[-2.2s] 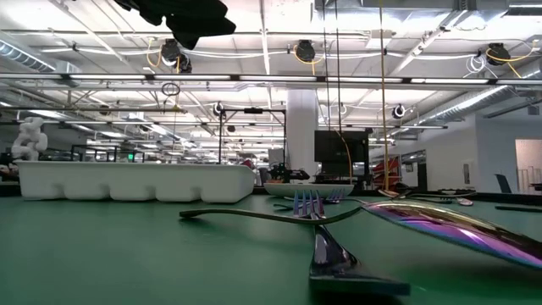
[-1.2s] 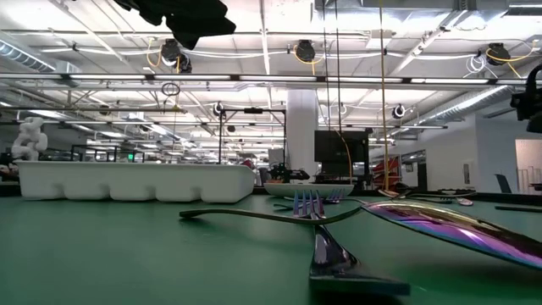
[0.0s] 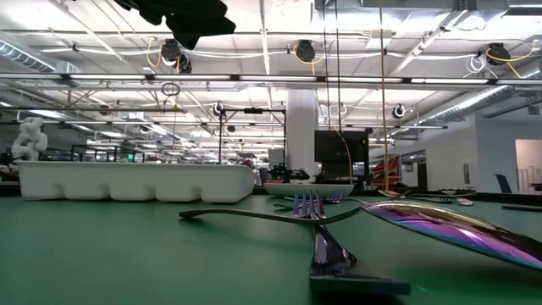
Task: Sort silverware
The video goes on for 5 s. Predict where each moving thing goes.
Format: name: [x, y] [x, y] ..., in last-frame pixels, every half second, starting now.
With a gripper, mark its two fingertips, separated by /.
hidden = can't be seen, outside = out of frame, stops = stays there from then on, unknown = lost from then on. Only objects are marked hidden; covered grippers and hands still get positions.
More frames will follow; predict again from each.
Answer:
robot's right gripper: outside outside outside outside outside outside [528, 184]/[538, 185] [497, 204]/[514, 202] [508, 217]/[521, 215] [511, 215]/[514, 214] [493, 194]/[494, 194]

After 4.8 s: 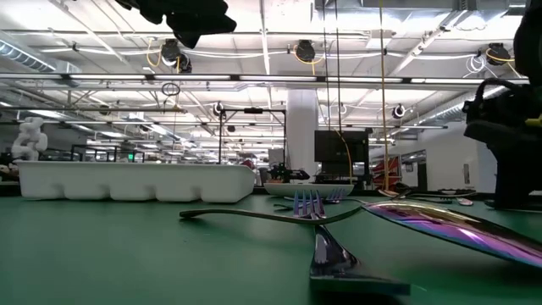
iridescent table knife: [525, 208] [523, 208] [521, 209] [525, 210] [525, 209] [525, 207] [525, 205] [526, 203] [528, 203] [530, 194] [506, 147]
robot's right gripper: [502, 203]/[505, 203] [490, 192]/[491, 192] [508, 203]/[518, 204] [529, 219]/[538, 217] [536, 222]/outside [532, 215]/[533, 214] [526, 200]/[527, 200] [528, 200]/[530, 200] [540, 218]/outside outside [491, 150]/[491, 150]

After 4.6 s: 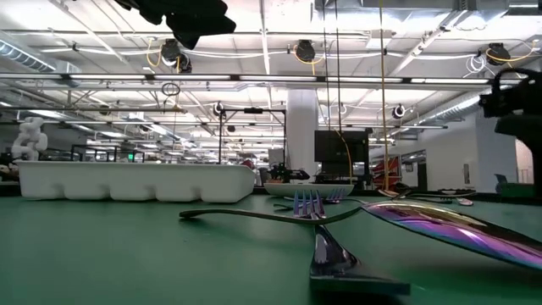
iridescent table knife: [530, 191] [500, 136] [472, 97] [445, 83] [418, 68] [409, 50] [405, 31] [406, 13] [423, 2] [423, 6] [417, 5]
robot's left gripper: [235, 28]/[226, 12] [248, 21]/[240, 4] outside [337, 36]/[339, 15] [352, 6]/[349, 21] [370, 8]/[362, 42] [372, 8]/[364, 45] outside/[378, 12] outside/[382, 23] outside/[382, 20] [381, 4]/[380, 7]
robot's right gripper: outside [478, 139]/[478, 139] [400, 51]/[400, 51] [362, 19]/[362, 19] [345, 38]/[345, 38] outside outside [329, 5]/[329, 5] outside outside [318, 1]/[319, 11]

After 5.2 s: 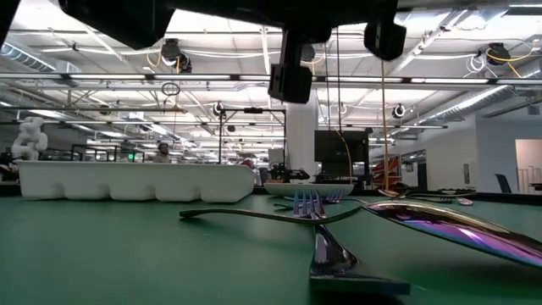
iridescent table knife: [413, 3] [367, 13] [292, 28] [211, 72] [176, 100] [142, 128] [121, 145] hidden hidden hidden hidden
robot's left gripper: [376, 10]/[376, 13] [364, 21]/[364, 23] [285, 24]/[286, 26] [211, 96]/[212, 97] [184, 133]/[185, 132] [142, 136]/[144, 136] [139, 158]/[141, 158] [135, 164]/[137, 163] [135, 174]/[138, 174] [135, 170]/[148, 169] [176, 120]/[186, 113]
robot's right gripper: outside [362, 18]/[366, 37] [368, 35]/[375, 48] [372, 53]/[379, 65] [372, 53]/[379, 64] [372, 54]/[379, 65] [367, 39]/[372, 51] [364, 32]/[369, 45] stops

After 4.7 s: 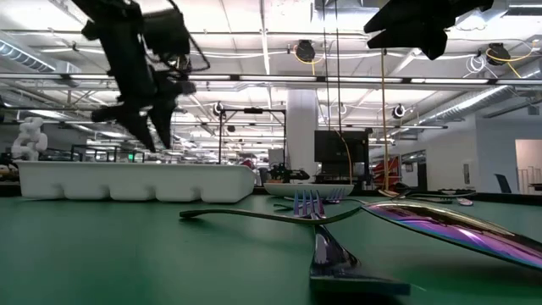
robot's left gripper: [156, 151]/[169, 147] [178, 108]/[186, 99] [143, 80]/[142, 62] [27, 75]/[22, 45] outside outside outside outside outside outside outside
robot's right gripper: [364, 30]/[368, 44] [367, 26]/[368, 42] [372, 23]/[371, 41] [378, 17]/[377, 40] outside/[389, 2] outside stops

